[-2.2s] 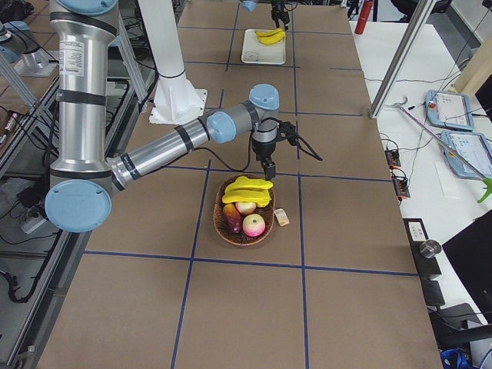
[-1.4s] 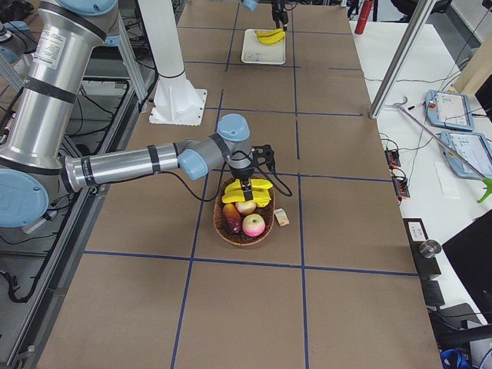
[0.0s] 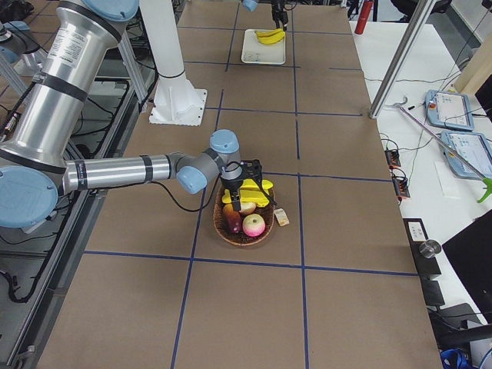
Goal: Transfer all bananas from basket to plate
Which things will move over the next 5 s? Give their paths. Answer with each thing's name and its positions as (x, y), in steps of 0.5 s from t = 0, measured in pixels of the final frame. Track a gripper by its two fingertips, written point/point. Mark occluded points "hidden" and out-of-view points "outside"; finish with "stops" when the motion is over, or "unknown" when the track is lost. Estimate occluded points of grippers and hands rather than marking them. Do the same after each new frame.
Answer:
yellow banana: (245, 197) (245, 197) (245, 197) (245, 197) (245, 198) (245, 197) (246, 196) (250, 189) (262, 168) (274, 148) (280, 127)
robot's left gripper: (279, 28)/(285, 30) (278, 28)/(285, 30) (278, 28)/(285, 31) (278, 28)/(285, 31) (278, 28)/(285, 31) (278, 29)/(285, 31) (278, 29)/(285, 31) (279, 28)/(286, 30) (281, 28)/(287, 30) (286, 31)/(291, 32) (288, 40)/(291, 39)
robot's right gripper: (236, 189)/(238, 209) (235, 189)/(238, 208) (235, 192)/(237, 211) (235, 193)/(238, 211) (236, 197)/(238, 209) (236, 200)/(237, 207) (235, 197)/(236, 205) (240, 196)/(242, 204) (247, 180)/(249, 188) (266, 154)/(268, 162) (271, 122)/(273, 130)

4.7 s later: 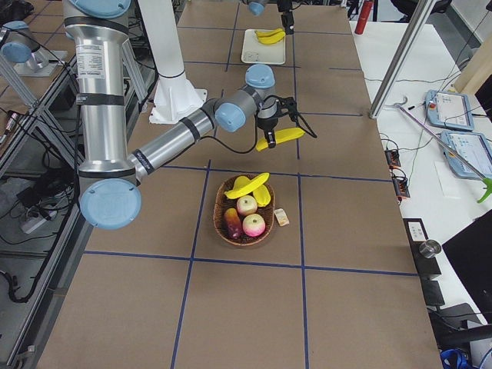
yellow banana: (280, 138) (279, 118) (279, 98) (278, 77) (276, 75) (275, 74) (275, 73) (275, 73) (275, 74) (276, 74) (280, 62)
robot's left gripper: (288, 34)/(292, 34) (286, 44)/(289, 42) (283, 53)/(287, 50) (280, 64)/(285, 60) (278, 70)/(283, 65) (275, 77)/(280, 73) (276, 79)/(280, 77) (277, 79)/(279, 77) (278, 78)/(280, 77) (280, 80)/(282, 79) (288, 71)/(291, 71)
robot's right gripper: (270, 140)/(271, 148) (273, 110)/(275, 117) (271, 90)/(272, 97) (265, 79)/(266, 86) (262, 76)/(263, 83) (261, 75)/(262, 82) (261, 75)/(262, 82) (260, 75)/(262, 82) (260, 69)/(262, 86) (260, 68)/(263, 86) (262, 76)/(264, 96)

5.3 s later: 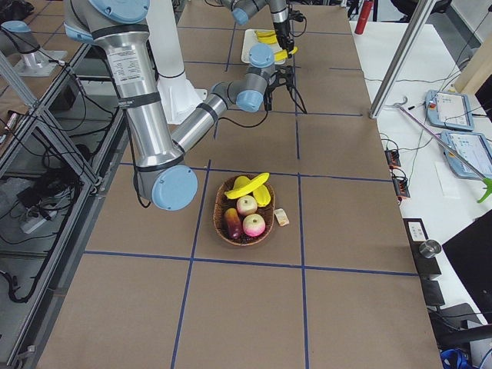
yellow banana: (283, 55) (279, 42) (274, 40) (271, 40) (270, 41) stops
robot's left gripper: (287, 57)/(290, 59) (284, 41)/(286, 43) (281, 32)/(285, 34) (281, 37)/(285, 38) (279, 38)/(283, 39) (278, 36)/(284, 38) (280, 23)/(289, 25) (280, 22)/(287, 25) stops
robot's right gripper: (268, 86)/(269, 106) (273, 109)/(275, 127) (272, 125)/(277, 142) (272, 127)/(277, 144) (271, 126)/(277, 143) (271, 126)/(277, 143) (268, 132)/(273, 149) (256, 152)/(262, 169) (244, 170)/(251, 187) (235, 184)/(241, 199) (232, 189)/(238, 202)

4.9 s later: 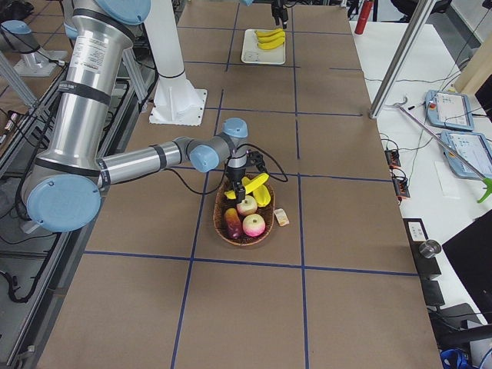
yellow banana: (248, 187) (248, 187) (248, 187) (248, 187) (248, 185) (249, 180) (261, 162) (273, 145) (281, 127) (284, 108) (287, 90)
robot's left gripper: (278, 25)/(285, 28) (278, 25)/(285, 28) (278, 25)/(285, 28) (278, 25)/(285, 28) (278, 25)/(285, 28) (279, 25)/(285, 28) (279, 26)/(286, 29) (281, 30)/(288, 31) (280, 39)/(289, 38) (281, 41)/(290, 39) (279, 48)/(289, 45)
robot's right gripper: (233, 188)/(239, 202) (231, 190)/(237, 203) (231, 192)/(236, 204) (232, 196)/(235, 202) (232, 194)/(235, 201) (234, 188)/(237, 195) (242, 176)/(244, 183) (254, 156)/(256, 164) (267, 135)/(268, 143) (272, 109)/(272, 116) (272, 91)/(272, 98)

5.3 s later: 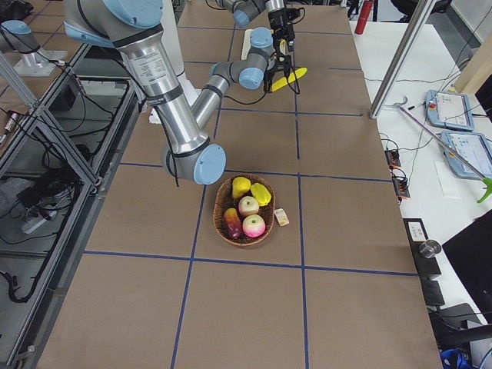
yellow banana: (289, 79) (285, 78) (282, 77) (280, 76) (279, 76) (279, 76) (279, 76) (280, 76) (283, 75) (287, 74) (289, 67)
robot's left gripper: (280, 56)/(291, 51) (281, 64)/(293, 59) (284, 69)/(295, 65) (285, 73)/(297, 69) (286, 75)/(296, 72) (285, 77)/(295, 74) (285, 77)/(294, 75) (286, 77)/(292, 76) (287, 77)/(292, 75) (292, 74)/(296, 73) (301, 56)/(305, 56)
robot's right gripper: (270, 85)/(270, 92) (265, 82)/(265, 89) (262, 82)/(262, 89) (262, 82)/(261, 88) (262, 82)/(261, 88) (262, 82)/(261, 88) (262, 81)/(261, 88) (262, 79)/(261, 89) (262, 74)/(261, 91) (265, 72)/(264, 89) (268, 76)/(266, 93)

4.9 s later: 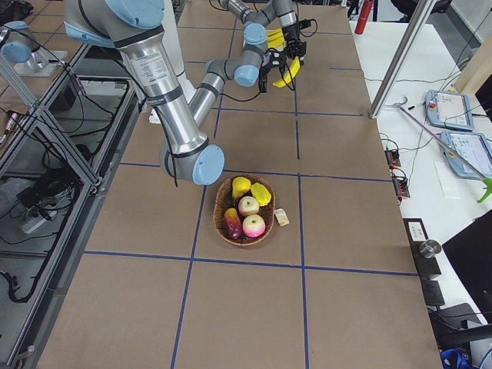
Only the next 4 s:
yellow banana: (289, 74) (287, 43) (282, 42) (276, 44) (272, 46) (271, 48) stops
robot's left gripper: (299, 63)/(304, 62) (299, 36)/(303, 35) (285, 31)/(289, 31) (279, 37)/(282, 38) (278, 41)/(281, 42) (277, 41)/(282, 43) (278, 35)/(285, 39) (283, 17)/(284, 23) outside/(278, 6)
robot's right gripper: (267, 74)/(265, 92) (271, 86)/(270, 104) (275, 107)/(277, 123) (273, 118)/(277, 134) (273, 118)/(277, 134) (272, 118)/(276, 134) (273, 122)/(278, 138) (274, 145)/(282, 163) (270, 180)/(281, 200)

